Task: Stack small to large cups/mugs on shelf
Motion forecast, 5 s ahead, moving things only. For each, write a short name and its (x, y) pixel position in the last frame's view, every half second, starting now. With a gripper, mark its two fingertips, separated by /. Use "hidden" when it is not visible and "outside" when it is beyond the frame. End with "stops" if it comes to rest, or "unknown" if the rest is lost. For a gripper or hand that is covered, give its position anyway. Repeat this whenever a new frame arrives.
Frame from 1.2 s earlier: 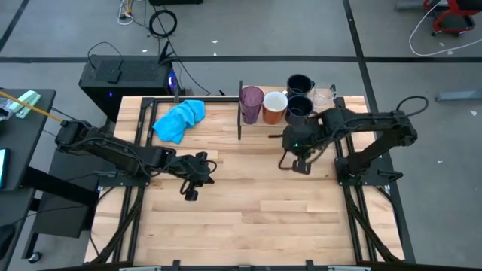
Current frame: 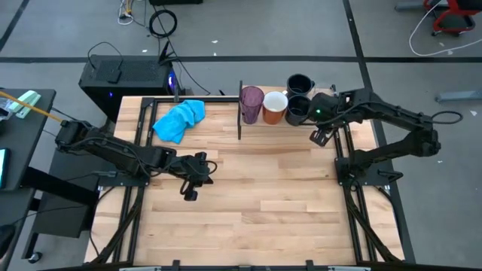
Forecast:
robot's left gripper: (213, 182)/(213, 183) (213, 182)/(213, 183) (213, 182)/(213, 183) (213, 183)/(213, 183) (213, 180)/(213, 181) (215, 174)/(215, 174) (209, 162)/(209, 162) (198, 150)/(198, 150) (191, 147)/(191, 147) stops
robot's right gripper: (318, 126)/(318, 125) (321, 119)/(321, 119) (321, 117)/(323, 114) (323, 119)/(327, 113) (313, 114)/(318, 106) (297, 141)/(298, 132) (299, 148)/(299, 140) (301, 151)/(301, 146) stops

